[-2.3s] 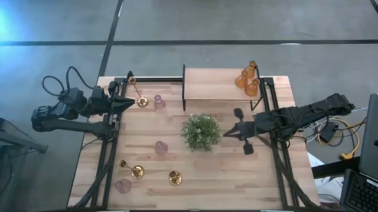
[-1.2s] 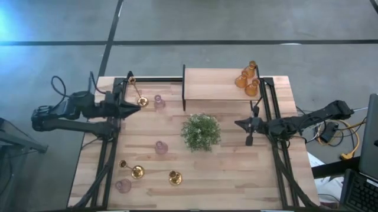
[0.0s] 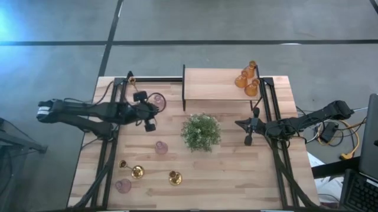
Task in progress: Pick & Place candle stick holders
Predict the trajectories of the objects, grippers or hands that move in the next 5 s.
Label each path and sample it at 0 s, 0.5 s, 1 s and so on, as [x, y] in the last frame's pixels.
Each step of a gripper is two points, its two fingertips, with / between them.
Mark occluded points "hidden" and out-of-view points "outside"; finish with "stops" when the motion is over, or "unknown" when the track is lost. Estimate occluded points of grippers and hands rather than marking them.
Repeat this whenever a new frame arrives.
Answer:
pink glass candle holder: [159, 103] [159, 103] [159, 103] hidden hidden hidden hidden hidden hidden hidden [180, 77]
robot's left gripper: [159, 108]/[159, 108] [160, 106]/[160, 108] [158, 102]/[160, 107] [162, 101]/[164, 105] [159, 99]/[162, 103] [157, 98]/[160, 102] [158, 100]/[160, 104] [159, 102]/[160, 104] [159, 105]/[159, 106] [162, 98]/[162, 99] [172, 78]/[172, 79]

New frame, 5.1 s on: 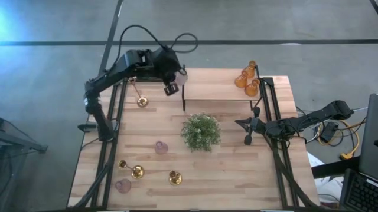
pink glass candle holder: [180, 77] [181, 73] [188, 70] [195, 86] [201, 106] [203, 122] [203, 126] [204, 125] [206, 126] stops
robot's left gripper: [174, 74]/[175, 75] [177, 70]/[177, 71] [182, 68]/[182, 69] [189, 82]/[189, 83] [195, 105]/[194, 106] [195, 117]/[195, 118] [196, 123]/[195, 124] [200, 126]/[199, 127] stops
robot's right gripper: [235, 121]/[235, 121] [235, 121]/[235, 121] [235, 121]/[235, 121] [235, 115]/[235, 115] [220, 119]/[221, 114] [209, 127]/[208, 118] [205, 124]/[204, 115] [204, 132]/[202, 123] [201, 133]/[199, 123] stops

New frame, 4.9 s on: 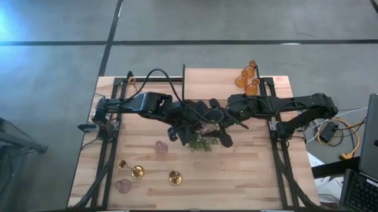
pink glass candle holder: [209, 127] [209, 126] [209, 124] [209, 106] [208, 90] [205, 79] [199, 72] [196, 70] stops
robot's left gripper: [201, 128]/[200, 128] [202, 127]/[201, 128] [204, 124]/[202, 128] [201, 111]/[200, 116] [186, 104]/[187, 107] [166, 101]/[167, 104] stops
robot's right gripper: [202, 136]/[199, 125] [202, 131]/[201, 126] [203, 129]/[202, 124] [206, 112]/[206, 107] [204, 85]/[206, 81] [202, 73]/[205, 70] [195, 68]/[198, 66] [192, 66]/[195, 64] [193, 67]/[197, 65] [190, 70]/[193, 68] [191, 67]/[194, 65]

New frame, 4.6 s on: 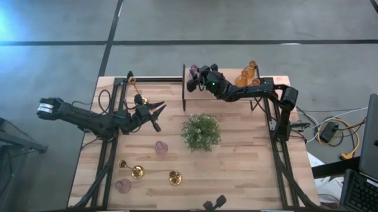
robot's right gripper: [190, 69]/[194, 67] [191, 66]/[194, 64] [190, 63]/[193, 61] [188, 66]/[191, 63] [187, 67]/[190, 65] [187, 66]/[191, 64] [187, 67]/[191, 64] [185, 69]/[191, 64] [185, 70]/[193, 63] [190, 82]/[196, 73] [208, 122]/[208, 112]

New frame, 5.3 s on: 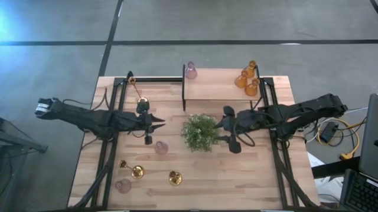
robot's left gripper: [165, 121]/[165, 124] [160, 133]/[160, 135] [159, 141]/[160, 143] [160, 142]/[160, 144] [160, 141]/[160, 144] [160, 139]/[160, 144] [159, 138]/[159, 143] [160, 137]/[159, 141] [159, 135]/[159, 140] [160, 140]/[160, 141] [166, 127]/[166, 128]

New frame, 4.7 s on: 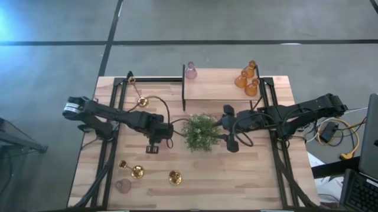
pink glass candle holder: hidden [177, 114] [181, 109] [182, 107] [182, 108] [186, 107] [190, 104] [196, 94] [202, 83] [204, 77] [201, 76]
robot's left gripper: [160, 137]/[160, 138] [171, 117]/[171, 118] [176, 103]/[176, 104] [177, 104]/[177, 105] [177, 104]/[177, 105] [178, 103]/[178, 105] [180, 87]/[183, 97] [168, 86]/[172, 95] [168, 93]/[172, 102] stops
robot's right gripper: [212, 136]/[212, 127] [206, 131]/[206, 121] [190, 116]/[194, 108] [177, 112]/[181, 104] [176, 109]/[180, 102] [178, 106]/[180, 102] [191, 100]/[193, 96] [214, 83]/[217, 79] [208, 77]/[210, 74] [201, 72]/[203, 69] [196, 73]/[198, 70]

